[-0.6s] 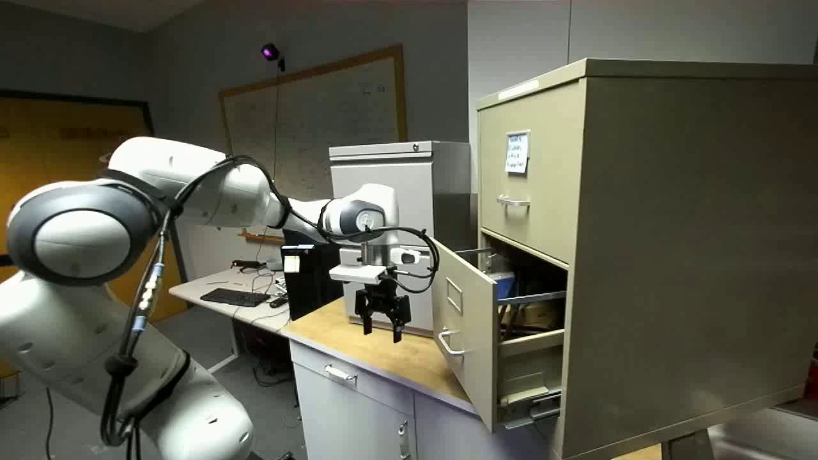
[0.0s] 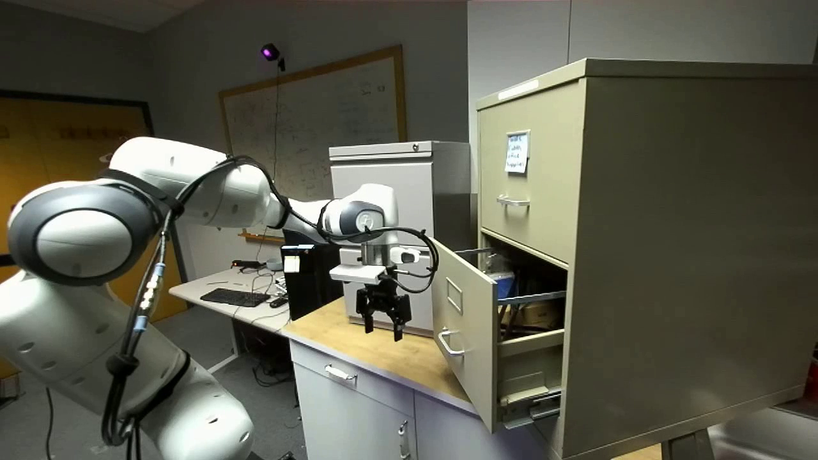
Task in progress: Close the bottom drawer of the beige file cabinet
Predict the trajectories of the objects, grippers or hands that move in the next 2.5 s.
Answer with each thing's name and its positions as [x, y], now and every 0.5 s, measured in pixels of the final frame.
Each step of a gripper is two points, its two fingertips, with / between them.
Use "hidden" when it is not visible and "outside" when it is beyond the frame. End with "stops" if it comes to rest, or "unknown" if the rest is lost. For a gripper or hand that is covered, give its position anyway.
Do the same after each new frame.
beige file cabinet bottom drawer: [492, 330] [492, 330] [493, 330] [499, 328] [510, 323] [520, 320]
gripper: [398, 341]/[371, 334] [403, 317]/[391, 312] [432, 295]/[432, 295] [439, 294]/[439, 294] [467, 292]/[467, 292] [492, 289]/[492, 289]

